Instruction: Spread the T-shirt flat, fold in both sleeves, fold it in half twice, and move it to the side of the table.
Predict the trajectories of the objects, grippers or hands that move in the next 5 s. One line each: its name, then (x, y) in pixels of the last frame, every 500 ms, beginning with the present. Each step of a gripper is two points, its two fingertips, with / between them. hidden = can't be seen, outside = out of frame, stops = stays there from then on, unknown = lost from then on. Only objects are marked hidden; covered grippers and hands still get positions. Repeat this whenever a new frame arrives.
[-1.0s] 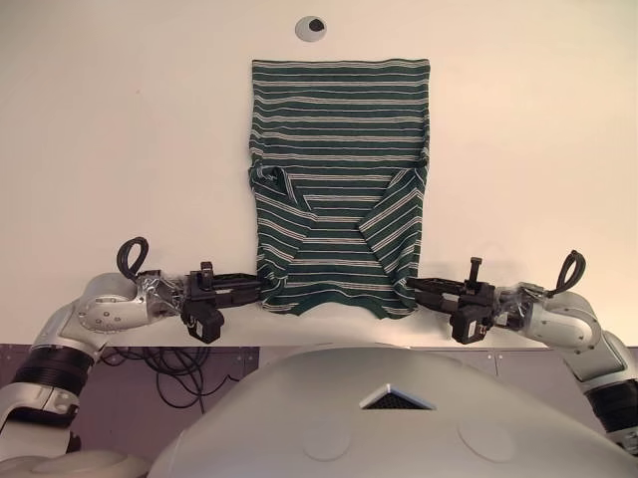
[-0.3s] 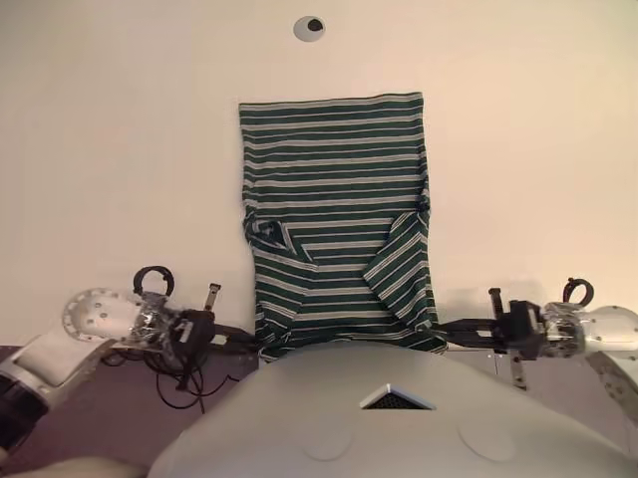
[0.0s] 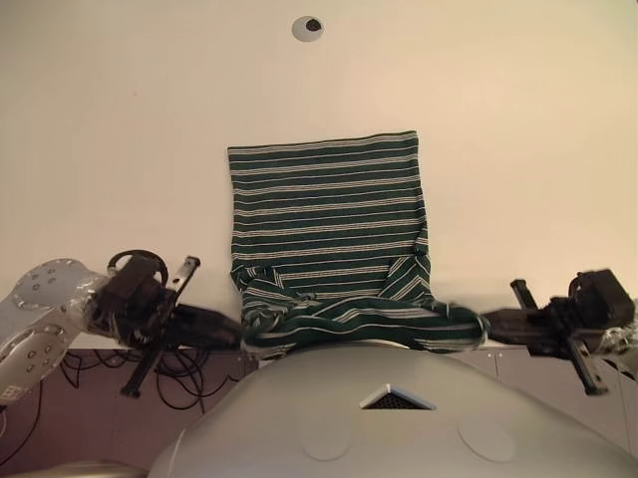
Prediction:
green striped T-shirt: (337, 253) (332, 204) (331, 193) (331, 193) (344, 189) (315, 187) (316, 188) (318, 189) (317, 193) (309, 281) (301, 261)
left gripper: (253, 334)/(252, 340) (242, 163)/(243, 168) (248, 146)/(247, 151) (260, 122)/(275, 147) (279, 181)/(277, 191) (249, 153)/(250, 165) (237, 214)/(240, 234) (269, 238)/(268, 260) (273, 245)/(268, 256) (255, 360)/(252, 371) (240, 295)/(238, 305)
right gripper: (476, 319)/(477, 328) (431, 154)/(429, 160) (408, 127)/(404, 134) (403, 106)/(392, 136) (402, 195)/(401, 214) (411, 231)/(395, 265) (433, 228)/(427, 254) (392, 235)/(393, 262) (383, 264)/(384, 271) (419, 324)/(417, 337) (387, 243)/(383, 257)

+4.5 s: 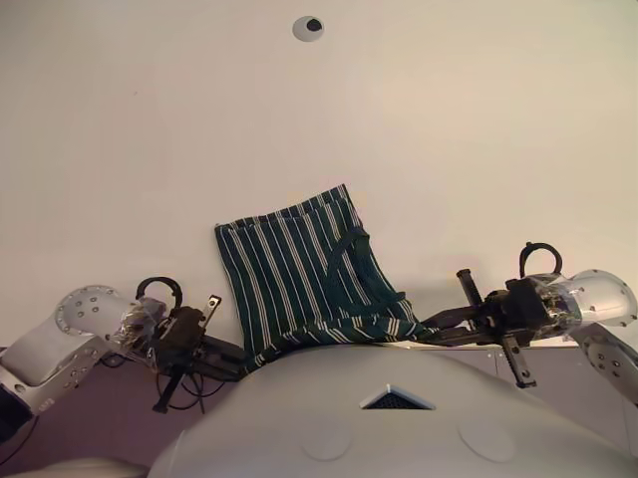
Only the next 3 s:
green striped T-shirt: (309, 281) (301, 261) (292, 242) (288, 242) (419, 222) (550, 201) (628, 189)
left gripper: (255, 360)/(252, 371) (240, 295)/(238, 305) (224, 230)/(224, 239) (188, 145)/(190, 153) (209, 112)/(221, 120) (231, 79)/(253, 86) (243, 59)/(271, 66)
right gripper: (419, 324)/(417, 337) (387, 243)/(383, 257) (355, 163)/(350, 178) (308, 200)/(302, 228) (344, 161)/(329, 183) (380, 121)/(356, 138) (402, 98)/(372, 112)

